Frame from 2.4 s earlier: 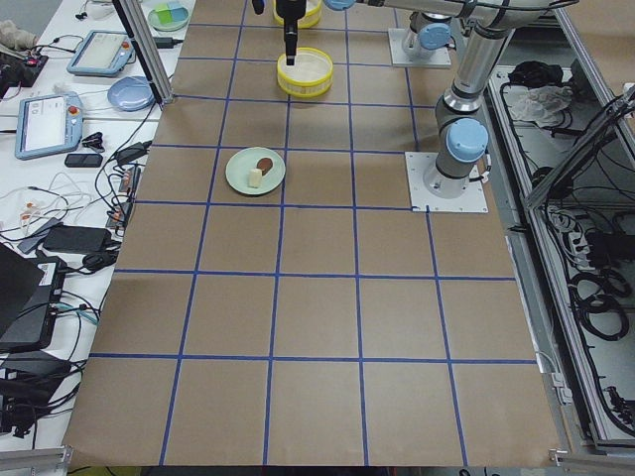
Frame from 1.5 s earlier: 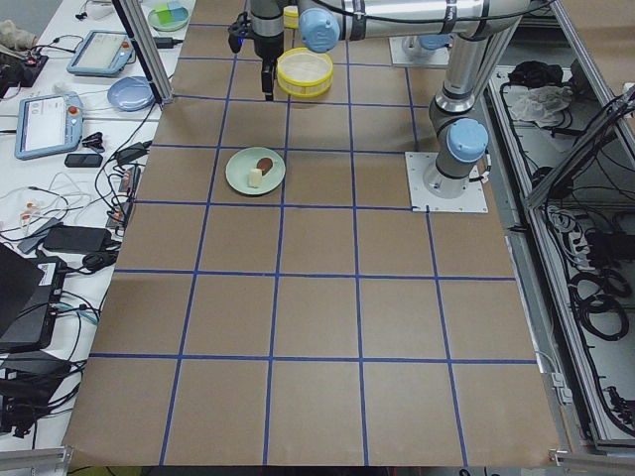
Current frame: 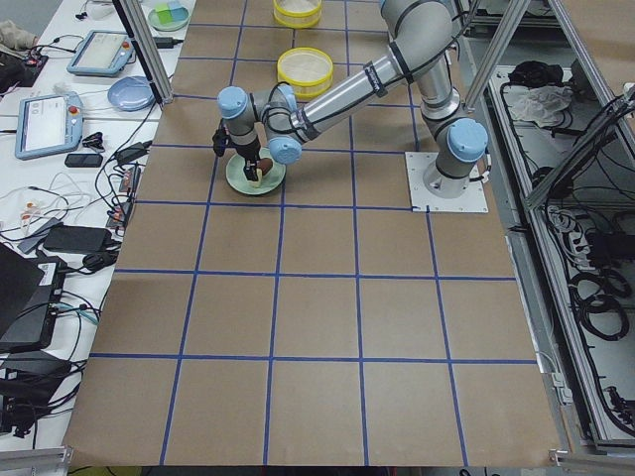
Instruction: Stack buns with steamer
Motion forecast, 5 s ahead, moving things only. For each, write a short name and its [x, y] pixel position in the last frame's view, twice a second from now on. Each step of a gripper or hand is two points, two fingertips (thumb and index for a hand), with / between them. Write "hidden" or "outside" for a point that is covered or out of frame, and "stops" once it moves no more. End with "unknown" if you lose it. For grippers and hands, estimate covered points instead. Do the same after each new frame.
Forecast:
white bun: [255, 178] [255, 177] [265, 152] [280, 111] [296, 70] [305, 70] [307, 72] [307, 72] hidden hidden hidden
yellow steamer tier: [298, 11] [298, 11] [297, 9] [295, 6] [293, 3] [292, 0] [293, 6] [294, 13] [296, 24] [298, 39] [301, 54]
robot's left gripper: [256, 180]/[257, 160] [259, 176]/[259, 169] [255, 163]/[255, 161] [265, 104]/[265, 103] [298, 64]/[298, 63] [310, 62]/[309, 57] [301, 66]/[301, 49] [285, 82]/[287, 65] [269, 122]/[274, 102] [255, 150]/[261, 131] [249, 164]/[255, 143]
robot's right gripper: outside outside outside outside outside outside outside [293, 12]/[292, 10] [300, 31]/[300, 30] [300, 37]/[299, 35] [297, 39]/[297, 38]

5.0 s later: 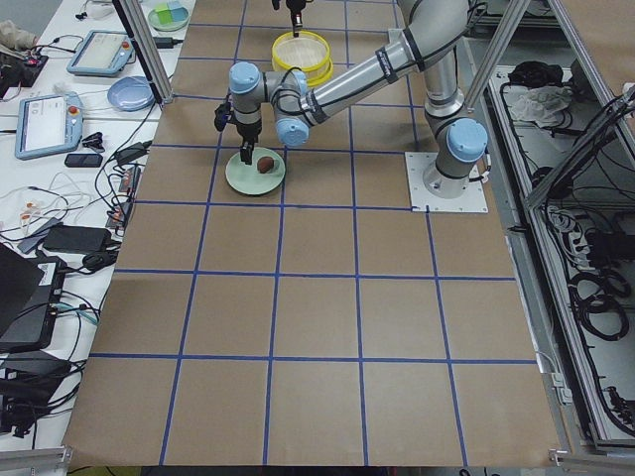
brown bun: [265, 165] [265, 165] [265, 165] [264, 165] [265, 161] [274, 128] [282, 95] [293, 66] [308, 44] [305, 59] [305, 63]
robot's left gripper: [249, 164]/[255, 143] [254, 166]/[258, 145] [259, 173]/[261, 152] [264, 175]/[264, 160] [262, 168]/[262, 164] [255, 146]/[256, 143] [270, 104]/[270, 101] [290, 66]/[291, 64] [305, 49]/[306, 47] [309, 52]/[309, 48] [305, 58]/[307, 42]
robot's right gripper: [297, 39]/[297, 38] [298, 39]/[298, 38] [299, 40]/[299, 38] [301, 40]/[300, 39] [301, 41]/[301, 39] [297, 35]/[294, 22] outside outside stops

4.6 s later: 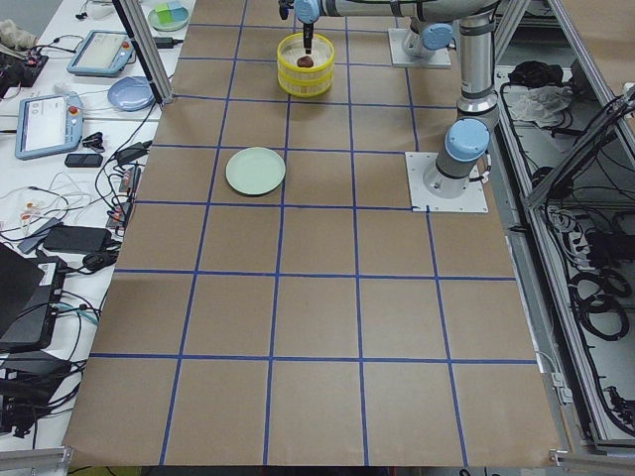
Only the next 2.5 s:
human hand: outside outside [39, 23]/[43, 27] [47, 23]/[51, 27] [57, 22]/[61, 26] [67, 22]/[72, 26]
robot's left gripper: [309, 54]/[309, 48] [303, 59]/[305, 43] [291, 66]/[295, 49] [292, 58]/[296, 40] [292, 58]/[295, 41] [295, 50]/[298, 31]

